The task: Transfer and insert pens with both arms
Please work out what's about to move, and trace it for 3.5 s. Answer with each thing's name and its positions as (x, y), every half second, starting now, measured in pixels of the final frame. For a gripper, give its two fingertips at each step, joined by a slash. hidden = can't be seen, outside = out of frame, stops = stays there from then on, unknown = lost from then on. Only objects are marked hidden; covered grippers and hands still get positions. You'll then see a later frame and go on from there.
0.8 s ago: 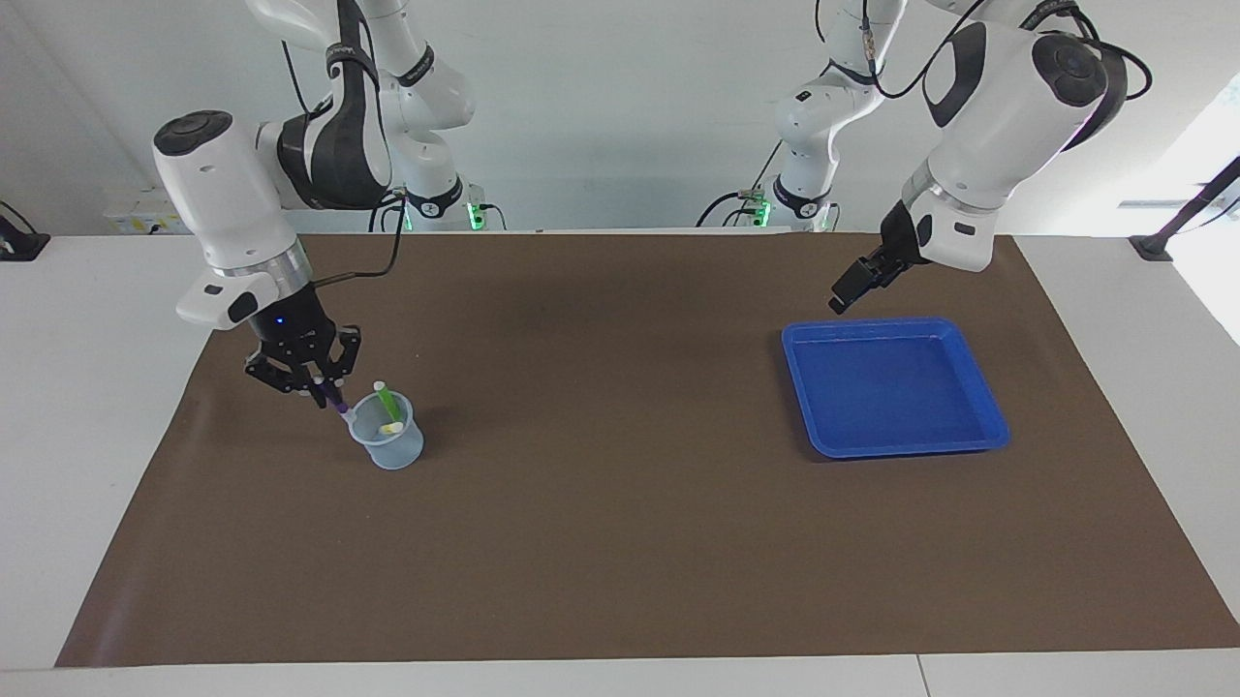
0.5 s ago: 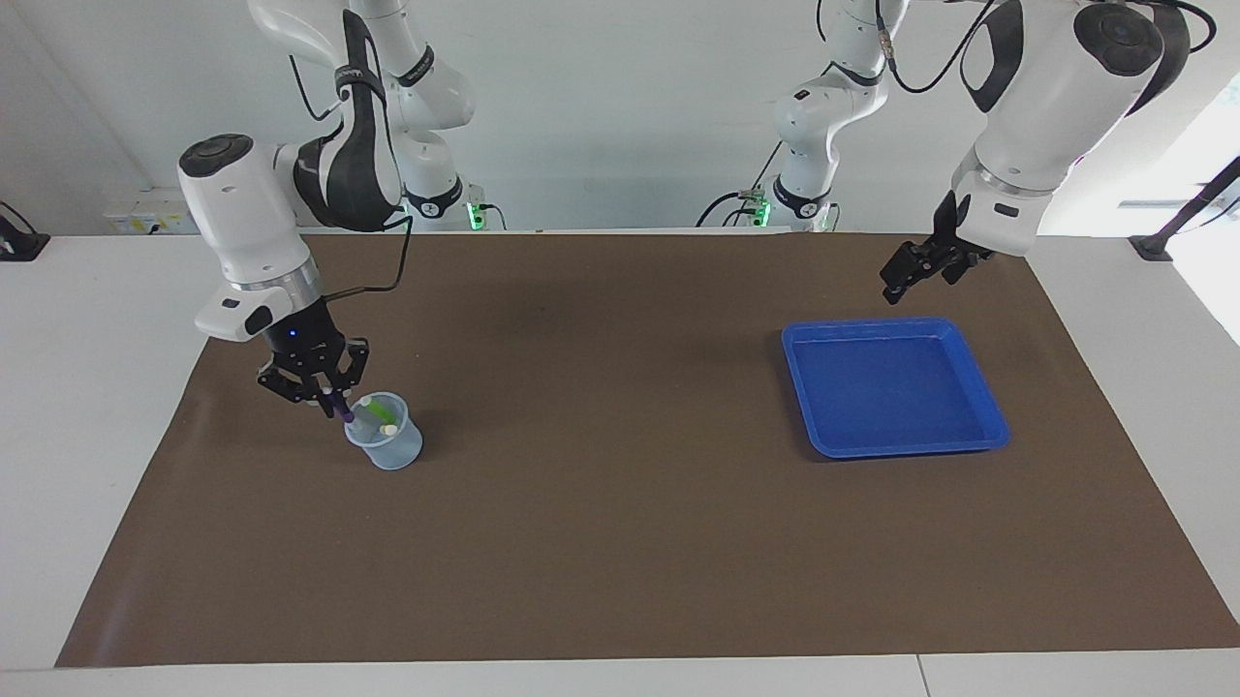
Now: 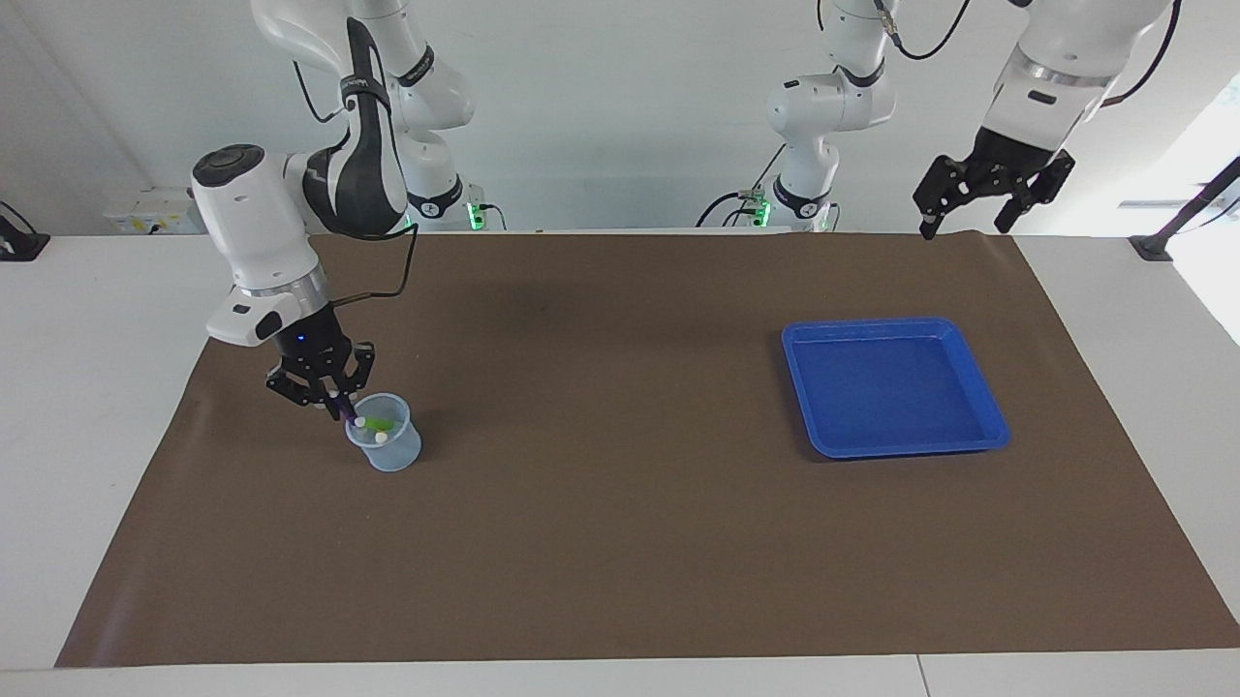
purple pen: (349, 414) (355, 426) (369, 437) stops
robot's left gripper: (929, 211)/(1000, 208) (910, 224)/(980, 224) (912, 223)/(982, 223) (921, 212)/(991, 211) (909, 231)/(977, 230) (905, 254)/(973, 254) stops
robot's right gripper: (339, 418)/(351, 415) (333, 435)/(366, 426) (301, 434)/(369, 417) (286, 376)/(355, 370) (261, 314)/(332, 315) (263, 284)/(332, 288) stops

